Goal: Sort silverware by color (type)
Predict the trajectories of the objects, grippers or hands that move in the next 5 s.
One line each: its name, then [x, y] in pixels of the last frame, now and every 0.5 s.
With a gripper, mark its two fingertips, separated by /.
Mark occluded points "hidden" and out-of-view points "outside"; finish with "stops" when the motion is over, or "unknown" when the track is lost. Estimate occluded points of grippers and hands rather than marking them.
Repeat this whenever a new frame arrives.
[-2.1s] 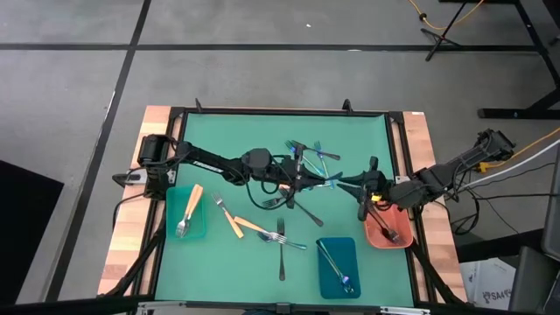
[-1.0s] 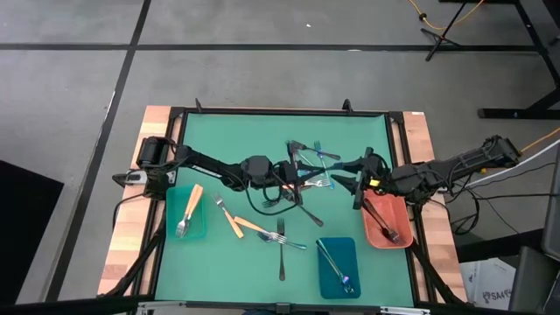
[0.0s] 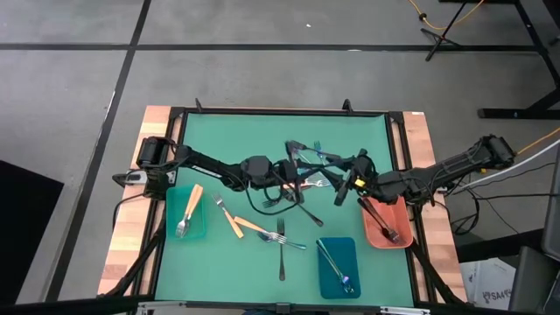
iridescent fork: [316, 164] [316, 161] [316, 160] [316, 159] [316, 156] [315, 152] [315, 153] [317, 153] [323, 152] [332, 152] [337, 165]
robot's left gripper: [323, 166]/[323, 166] [322, 163]/[322, 164] [321, 161]/[321, 162] [321, 161]/[321, 162] [321, 160]/[321, 162] [319, 158]/[320, 160] [319, 157]/[321, 161] [318, 155]/[321, 163] [317, 153]/[320, 160] [317, 153]/[320, 160] [316, 164]/[319, 171]
robot's right gripper: [321, 168]/[326, 158] [324, 161]/[327, 158] [325, 160]/[325, 160] [326, 159]/[326, 159] [326, 158]/[326, 158] [323, 155]/[323, 155] [323, 154]/[323, 154] [326, 152]/[326, 152] [334, 149]/[334, 149] [343, 146]/[343, 146] [343, 157]/[343, 157]

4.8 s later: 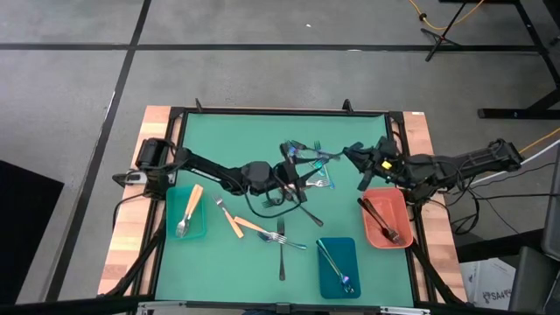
iridescent fork: [337, 156] [336, 179] [335, 205] [336, 235] [338, 250] [339, 256] [339, 256] [339, 256] [335, 256] stops
robot's left gripper: [318, 159]/[321, 167] [308, 173]/[310, 181] [297, 174]/[298, 182] stops
robot's right gripper: [344, 150]/[344, 150] [341, 170]/[341, 170] [337, 195]/[337, 195] [332, 227]/[332, 227] [333, 240]/[333, 240] [334, 248]/[334, 248] stops

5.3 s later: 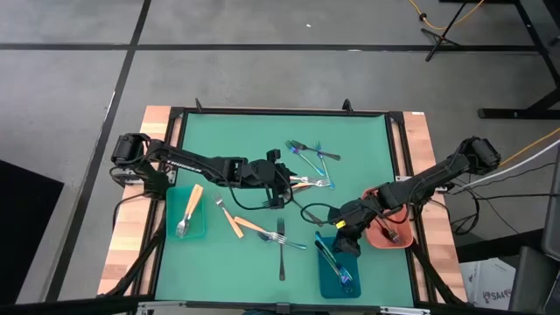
robot's right gripper: [333, 253]/[333, 248] [329, 243]/[329, 238] [330, 230]/[330, 224] [332, 211]/[332, 205] [330, 184]/[331, 178] [332, 157]/[333, 152] [335, 147]/[337, 142] [332, 149]/[334, 145] [327, 153]/[329, 149] [326, 157]/[327, 152] [326, 157]/[327, 154]

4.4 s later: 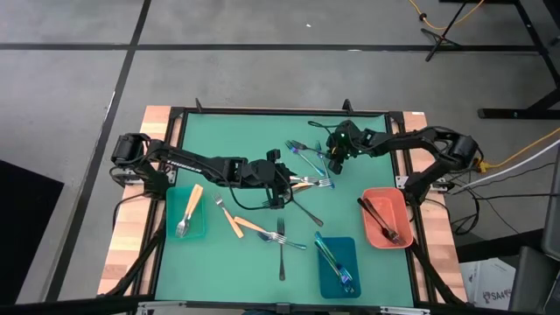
black fork: [315, 151] [315, 151] [315, 151] [315, 151] [315, 151] [314, 151] [313, 151] [313, 150] [313, 148] [311, 154] [306, 176]
robot's left gripper: [297, 175]/[297, 183] [297, 175]/[297, 183] [297, 175]/[297, 183] [297, 175]/[297, 183] [297, 175]/[297, 183] [297, 175]/[297, 183] [297, 175]/[297, 183] [296, 174]/[297, 181] [289, 171]/[290, 178] [281, 162]/[282, 170] [279, 157]/[281, 164]
robot's right gripper: [326, 156]/[328, 152] [326, 157]/[327, 153] [327, 156]/[327, 155] [327, 156]/[327, 156] [325, 156]/[326, 154] [321, 155]/[324, 149] [322, 158]/[323, 155] [322, 155]/[322, 155] [322, 150]/[322, 150] [319, 149]/[319, 149] [311, 170]/[311, 170]

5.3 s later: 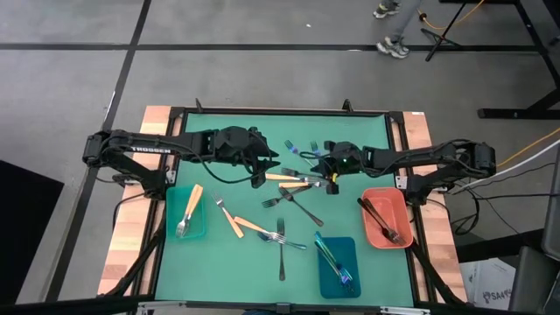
robot's left gripper: [278, 156]/[280, 163] [278, 157]/[279, 164] [277, 157]/[279, 164] [277, 157]/[279, 164] [277, 157]/[279, 164] [277, 157]/[279, 164] [277, 157]/[279, 164] [279, 159]/[280, 166] [286, 160]/[287, 167] [296, 156]/[297, 161] [300, 153]/[301, 158]
robot's right gripper: [311, 170]/[311, 170] [317, 171]/[318, 168] [322, 179]/[323, 174] [320, 180]/[320, 175] [320, 178]/[320, 177] [319, 177]/[319, 177] [315, 168]/[315, 168] stops

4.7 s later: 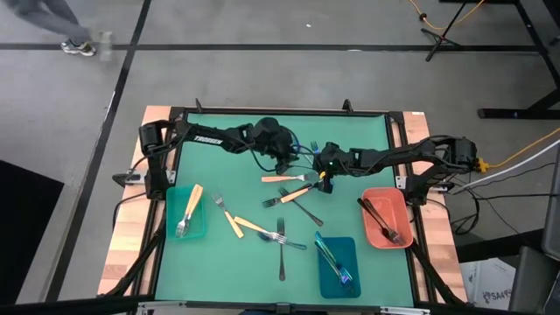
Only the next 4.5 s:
black fork: [302, 167] [302, 167] [302, 167] [302, 167] [302, 167] [302, 167] [302, 166] [307, 164] [312, 162] [321, 151]
robot's left gripper: [298, 153]/[299, 159] [299, 155]/[300, 160] [301, 161]/[302, 166] [295, 167]/[296, 172] [295, 166]/[295, 170] [295, 168]/[295, 168] [295, 167]/[295, 167] [297, 167]/[297, 167] [301, 166]/[301, 166] [316, 156]/[316, 156]
robot's right gripper: [314, 169]/[314, 168] [314, 169]/[315, 168] [315, 170]/[315, 170] [315, 170]/[315, 170] [315, 170]/[315, 170] [316, 168]/[316, 167] [315, 170]/[317, 164] [319, 161]/[321, 154] [332, 150]/[335, 143] [335, 150]/[339, 143]

